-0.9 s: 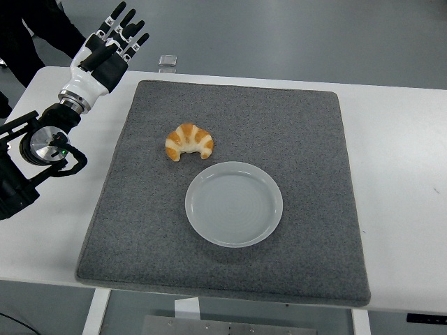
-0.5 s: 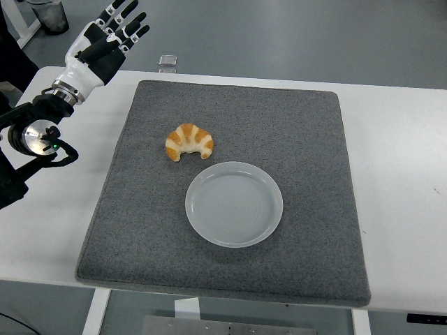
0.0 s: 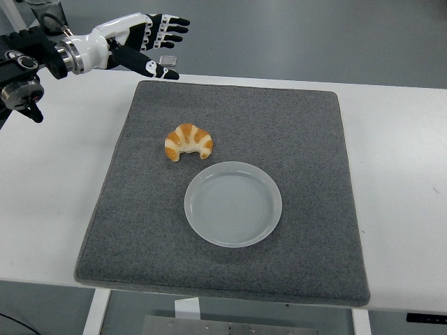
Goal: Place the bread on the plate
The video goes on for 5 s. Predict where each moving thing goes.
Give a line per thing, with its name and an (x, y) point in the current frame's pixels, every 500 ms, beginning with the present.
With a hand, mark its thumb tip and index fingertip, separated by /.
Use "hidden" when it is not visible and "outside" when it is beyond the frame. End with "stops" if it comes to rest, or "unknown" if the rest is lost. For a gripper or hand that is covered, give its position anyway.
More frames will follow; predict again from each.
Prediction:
croissant: (189, 142) (189, 142) (189, 142) (189, 142) (189, 142) (189, 142) (189, 142) (187, 137) (198, 99) (221, 70) (243, 116)
five-fingered robot hand: (177, 77)/(189, 22) (168, 129)/(194, 85) (183, 154)/(210, 112) (187, 155)/(210, 122) (186, 157)/(208, 126) (188, 161)/(209, 131) (193, 156)/(211, 135) (192, 148)/(208, 132) (204, 111)/(223, 95) (228, 84)/(252, 66) (246, 130)/(277, 119)

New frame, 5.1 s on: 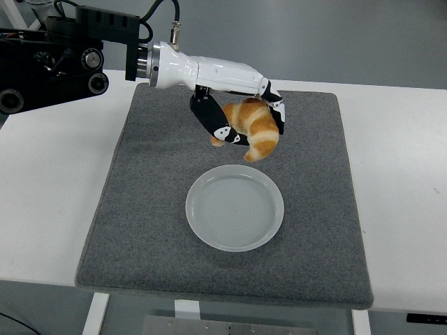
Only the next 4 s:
croissant: (247, 128) (235, 189) (228, 200) (224, 201) (226, 202) (230, 202) stops
five-fingered robot hand: (249, 142)/(281, 133) (234, 200)/(264, 197) (227, 211)/(255, 209) (223, 212)/(250, 208) (225, 213)/(251, 209) (217, 218)/(275, 193) (251, 159)/(303, 107) (231, 83)/(242, 21) (195, 44)/(181, 5)

